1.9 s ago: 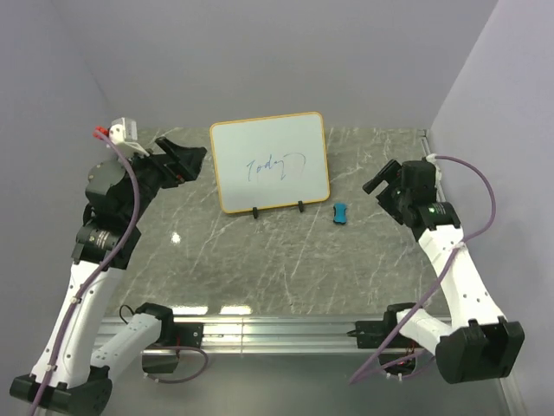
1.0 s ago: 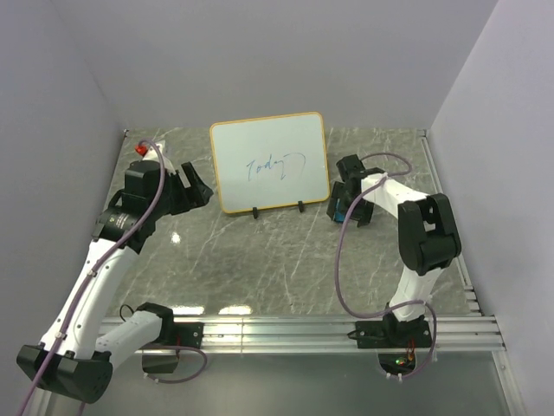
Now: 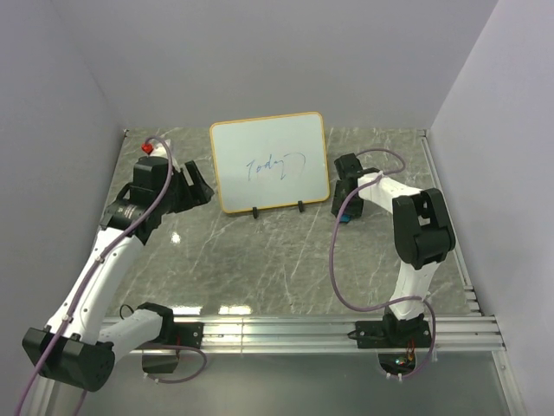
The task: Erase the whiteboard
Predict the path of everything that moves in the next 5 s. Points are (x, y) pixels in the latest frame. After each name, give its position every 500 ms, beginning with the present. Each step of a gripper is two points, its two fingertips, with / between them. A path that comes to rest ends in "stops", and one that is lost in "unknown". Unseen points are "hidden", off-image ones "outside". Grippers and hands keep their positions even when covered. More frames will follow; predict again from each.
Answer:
blue eraser: (345, 212) (342, 207) (341, 205) (342, 207) (345, 215) (336, 193) (321, 178) (293, 171) (252, 176) (240, 177) (303, 165)
robot's left gripper: (188, 198)/(212, 191) (182, 189)/(208, 181) (179, 186)/(204, 178) (181, 187)/(206, 179) (176, 183)/(200, 177) (187, 168)/(203, 161) (212, 159)/(220, 155) (225, 166)/(229, 164) (229, 166)/(231, 166) (229, 168)/(232, 168) (233, 170)/(236, 170)
robot's right gripper: (337, 215)/(349, 218) (336, 208)/(347, 210) (332, 205)/(350, 208) (331, 204)/(345, 206) (339, 209)/(345, 210) (335, 191)/(342, 192) (318, 177)/(324, 178) (292, 164)/(298, 165) (248, 174)/(255, 175) (238, 172)/(244, 174) (309, 149)/(315, 152)

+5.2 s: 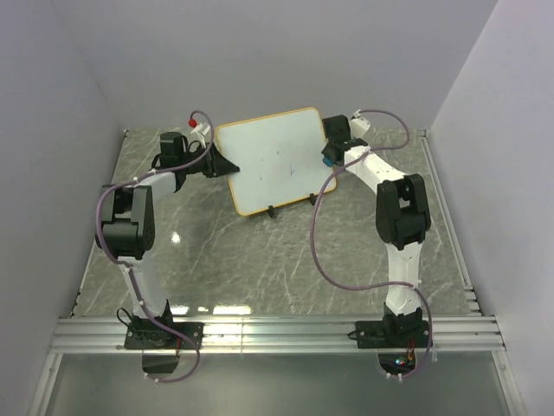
blue eraser: (332, 159) (270, 160) (253, 164) (271, 154) (309, 146) (312, 160) (291, 169) (263, 176) (271, 181) (302, 173) (303, 172)
robot's right gripper: (330, 153)/(335, 156) (270, 154)/(275, 158) (249, 160)/(255, 163) (266, 146)/(271, 150) (311, 141)/(315, 146) (313, 162)/(317, 167) (298, 160)/(302, 164) (255, 176)/(260, 180) (266, 180)/(270, 184) (306, 167)/(310, 171) (307, 159)/(311, 164)

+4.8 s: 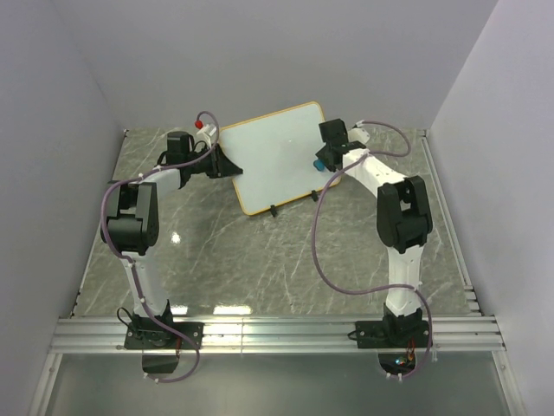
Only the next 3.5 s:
blue eraser: (322, 162) (266, 190) (305, 192) (332, 212) (343, 217) stops
robot's left gripper: (240, 172)/(242, 172) (239, 173)/(241, 172) (237, 176)/(249, 177) (211, 177)/(230, 174) (175, 183)/(200, 174) (167, 203)/(194, 192) (170, 204)/(197, 192) (168, 182)/(198, 173)
robot's right gripper: (322, 158)/(326, 162) (266, 184)/(271, 188) (305, 185)/(310, 189) (332, 217)/(347, 228) (329, 198)/(351, 213) (329, 199)/(354, 212) (356, 209)/(381, 220) (359, 218)/(384, 226)

